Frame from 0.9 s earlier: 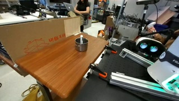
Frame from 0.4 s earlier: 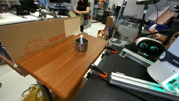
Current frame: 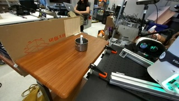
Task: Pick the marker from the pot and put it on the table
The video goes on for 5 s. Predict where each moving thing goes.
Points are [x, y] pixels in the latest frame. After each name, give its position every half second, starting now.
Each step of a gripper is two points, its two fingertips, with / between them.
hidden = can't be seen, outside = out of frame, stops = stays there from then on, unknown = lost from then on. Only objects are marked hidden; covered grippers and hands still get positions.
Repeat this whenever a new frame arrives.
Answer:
gripper: outside outside outside outside outside [108, 10]/[97, 5] [98, 21]/[85, 16] [92, 27]/[79, 23] [90, 33]/[78, 31] [89, 36]/[77, 34] [87, 37]/[76, 36]

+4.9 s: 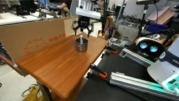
white marker with black cap: [82, 42] [82, 42] [81, 42] [81, 41] [80, 37] [78, 33] [74, 39] [68, 50] [63, 57] [63, 58] [67, 57]
gripper: [88, 37]/[76, 36] [86, 38]/[77, 37] [83, 38]/[80, 37] [82, 37]/[80, 37] [80, 27]/[78, 27] [80, 21]/[77, 20] [75, 32]/[72, 31] [69, 43]/[65, 43] [64, 50]/[60, 51] [63, 53]/[60, 54] [67, 51]/[59, 54]

